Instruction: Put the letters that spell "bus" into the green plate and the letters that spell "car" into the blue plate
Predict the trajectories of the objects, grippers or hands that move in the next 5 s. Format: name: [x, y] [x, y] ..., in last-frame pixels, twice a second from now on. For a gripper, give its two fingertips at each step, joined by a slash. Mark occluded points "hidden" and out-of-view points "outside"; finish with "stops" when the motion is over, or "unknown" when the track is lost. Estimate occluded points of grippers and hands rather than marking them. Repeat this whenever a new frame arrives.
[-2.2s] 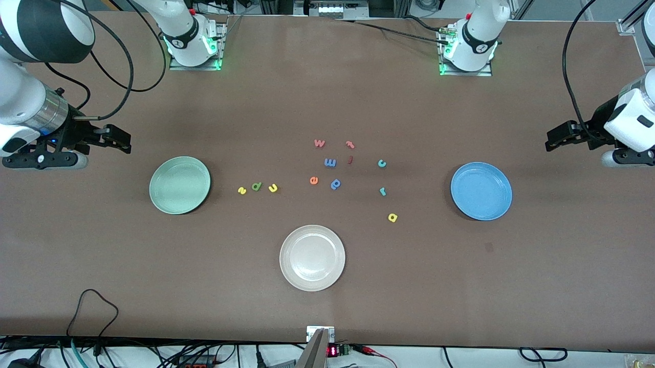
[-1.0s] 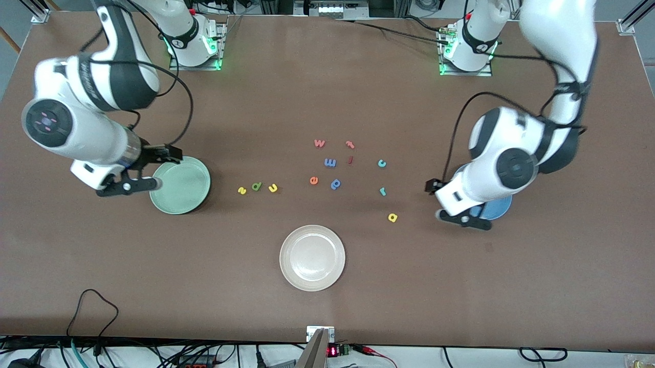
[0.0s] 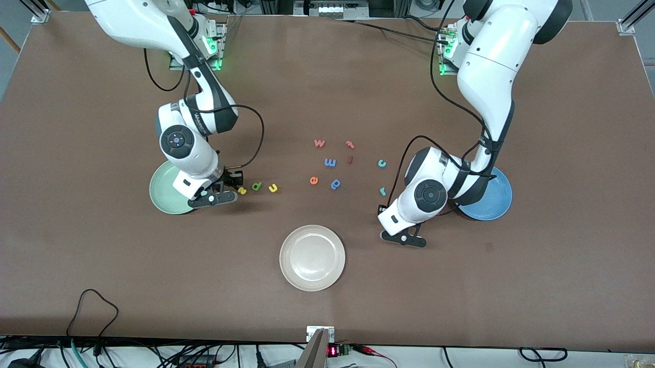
yellow letter s: [242, 190] hidden hidden hidden hidden hidden hidden hidden [183, 185] stops
robot's left gripper: [385, 216]/[403, 219] [385, 216]/[401, 219] [385, 215]/[399, 218] [390, 217]/[398, 218] [443, 216]/[452, 216] [465, 197]/[473, 197] [466, 189]/[475, 189] [449, 193]/[474, 195] [392, 191]/[410, 194] [381, 196]/[396, 194] [377, 194]/[389, 191]
robot's right gripper: [223, 192]/[239, 189] [236, 194]/[251, 192] [238, 196]/[252, 193] [238, 195]/[253, 193] [241, 195]/[250, 193] [242, 195]/[249, 194] [220, 196]/[228, 194] [177, 189]/[185, 187] [174, 191]/[197, 187] [217, 187]/[232, 186] [245, 189]/[259, 190]

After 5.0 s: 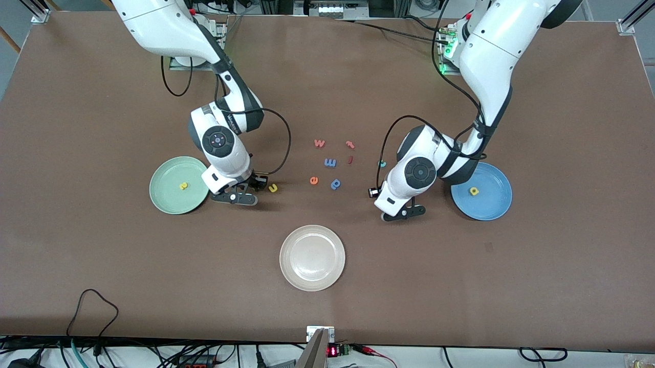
robot's left gripper: [377, 194]/[389, 191] [378, 193]/[387, 190] [381, 192]/[385, 191] [409, 196]/[414, 195] [488, 193]/[493, 193] [486, 186]/[490, 186] [473, 181]/[490, 183] [408, 173]/[435, 176] [369, 160]/[394, 166] [371, 161]/[394, 167] [374, 162]/[388, 165]
robot's right gripper: [246, 189]/[259, 190] [249, 191]/[263, 192] [251, 191]/[264, 192] [252, 190]/[265, 192] [254, 189]/[267, 191] [258, 189]/[265, 190] [253, 191]/[261, 192] [193, 195]/[201, 195] [183, 191]/[203, 190] [219, 189]/[243, 189] [258, 183]/[272, 180]

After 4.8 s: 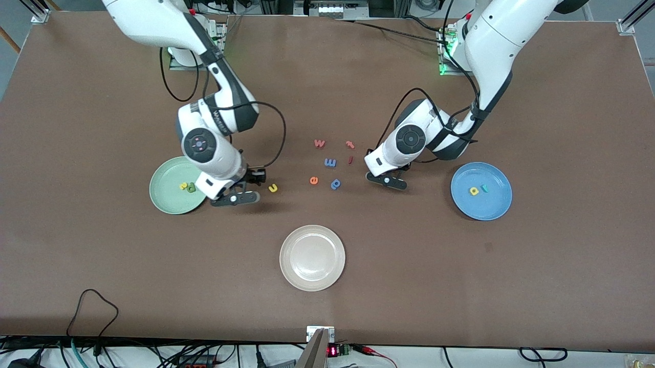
yellow letter u: [272, 188] hidden hidden hidden hidden hidden hidden hidden [181, 180] stops
robot's left gripper: [372, 161]/[393, 166] [374, 162]/[386, 165] [375, 162]/[383, 164] [404, 166]/[413, 168] [473, 176]/[481, 176] [474, 178]/[482, 178] [461, 188]/[470, 189] [461, 198]/[484, 199] [497, 204]/[532, 206] [542, 211]/[580, 208] [560, 171]/[601, 168]
robot's right gripper: [246, 186]/[262, 184] [269, 184]/[280, 182] [269, 187]/[281, 184] [268, 189]/[280, 186] [270, 190]/[281, 187] [271, 190]/[279, 188] [267, 193]/[275, 191] [201, 196]/[210, 195] [175, 180]/[187, 179] [137, 186]/[168, 182] [79, 158]/[119, 155]

